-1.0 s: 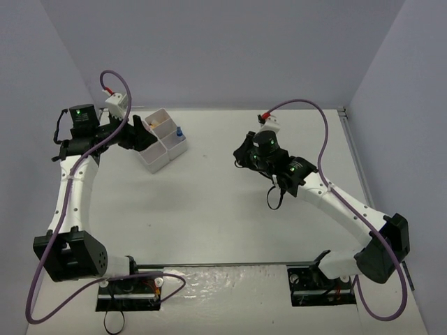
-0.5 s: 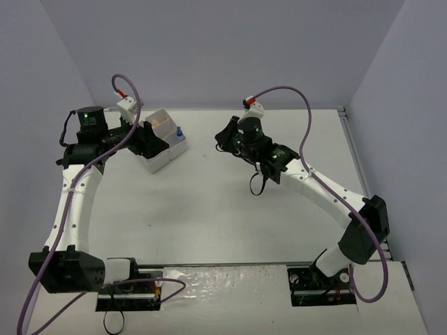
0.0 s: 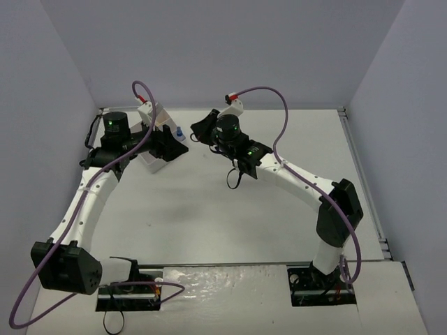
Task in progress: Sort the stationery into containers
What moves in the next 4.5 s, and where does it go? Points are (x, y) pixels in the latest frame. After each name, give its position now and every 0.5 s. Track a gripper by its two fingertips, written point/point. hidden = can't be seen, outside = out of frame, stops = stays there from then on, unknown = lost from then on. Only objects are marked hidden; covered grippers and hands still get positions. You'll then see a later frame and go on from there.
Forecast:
black-handled scissors: (200, 137) (186, 135) hidden hidden (160, 136) (143, 137) (144, 145) (150, 152) (151, 157) (154, 158)
robot's left gripper: (175, 141)/(188, 148) (173, 134)/(187, 142) (177, 133)/(180, 135) (172, 138)/(174, 139) (160, 138)/(163, 139) (134, 138)/(136, 139) (142, 150)/(144, 151) (142, 152)/(149, 155) (129, 139)/(146, 146) (90, 175)/(112, 176)
robot's right gripper: (193, 126)/(195, 127) (176, 126)/(178, 127) (172, 125)/(174, 126) (172, 127)/(183, 133) (188, 122)/(204, 129) (221, 120)/(238, 125) (230, 128)/(247, 134) (238, 133)/(255, 140) (251, 149)/(270, 157) (276, 161)/(299, 171)

